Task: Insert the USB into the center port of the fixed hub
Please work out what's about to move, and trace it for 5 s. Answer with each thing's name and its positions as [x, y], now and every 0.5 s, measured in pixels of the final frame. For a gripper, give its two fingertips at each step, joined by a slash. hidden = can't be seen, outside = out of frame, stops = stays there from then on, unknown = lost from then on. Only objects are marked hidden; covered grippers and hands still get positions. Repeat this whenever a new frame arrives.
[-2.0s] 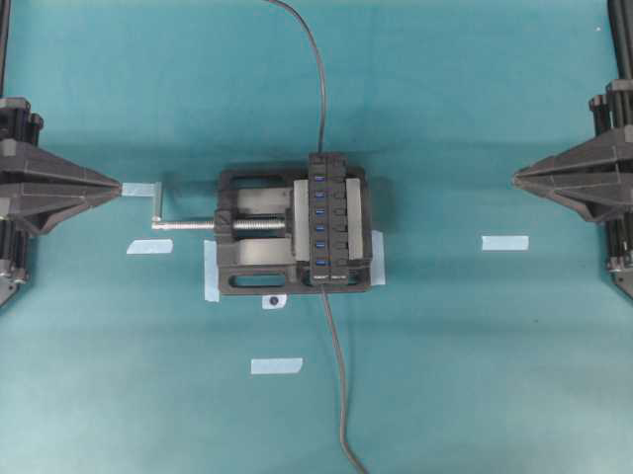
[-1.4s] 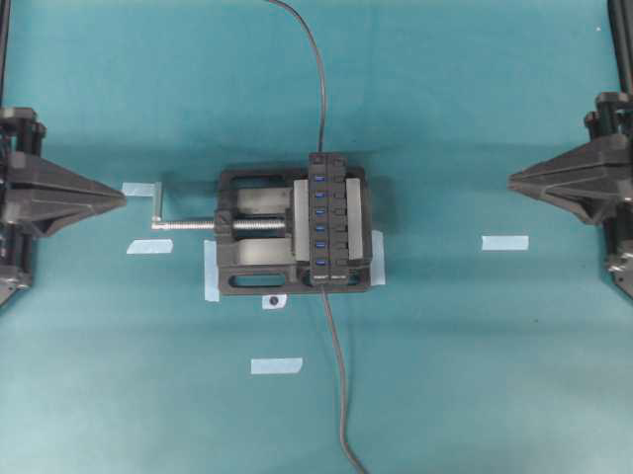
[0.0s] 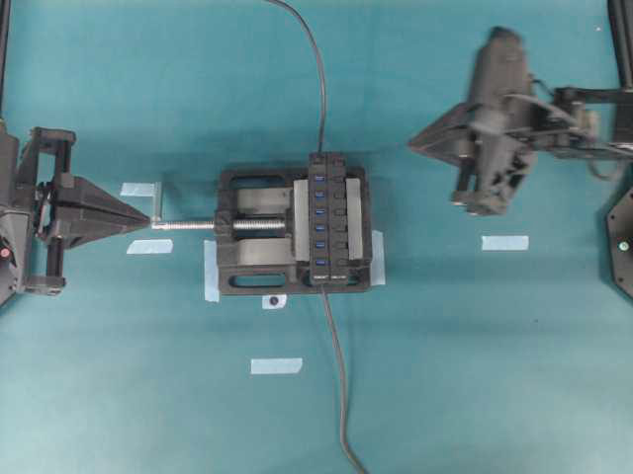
black USB plug with cable: [319, 159] [319, 159] [319, 159] [319, 159] [319, 159] [319, 159] [319, 159] [319, 159] [318, 159] [315, 153] [311, 142]
robot's right gripper: [411, 142]/[411, 142] [378, 139]/[378, 139] [356, 140]/[356, 140] [345, 142]/[345, 142] [337, 147]/[337, 147] [337, 163]/[342, 133] [321, 176]/[330, 121] [314, 176]/[322, 124] [316, 157]/[318, 146] [314, 154]/[315, 148] [310, 135]/[311, 129]

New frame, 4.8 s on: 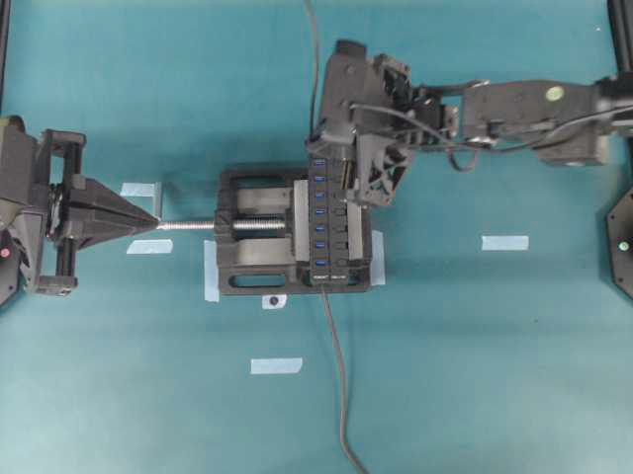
black USB plug with cable: [312, 143] [311, 140] [311, 142] [314, 163] [317, 182] [319, 190] [319, 196] [320, 202] [320, 207] stops
robot's right gripper: [311, 143]/[312, 137] [312, 134]/[313, 127] [313, 137]/[314, 130] [316, 161]/[317, 155] [318, 176]/[319, 169] [317, 191]/[318, 185] [318, 199]/[319, 193] [318, 202]/[319, 196] [320, 206]/[320, 200] [320, 207]/[320, 201] [316, 204]/[317, 198]

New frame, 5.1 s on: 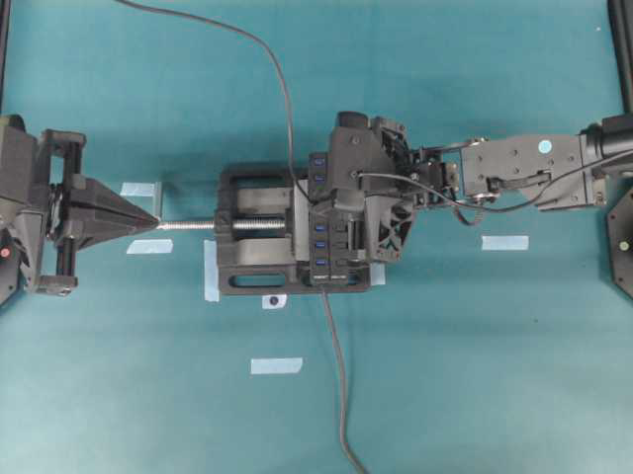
robot's right gripper: [316, 202]/[316, 197] [322, 204]/[322, 199] [328, 207]/[328, 201] [331, 210]/[331, 205] [329, 210]/[329, 204] [327, 210]/[328, 204] [324, 233]/[327, 180] [324, 232]/[326, 181] [330, 222]/[334, 168] stops

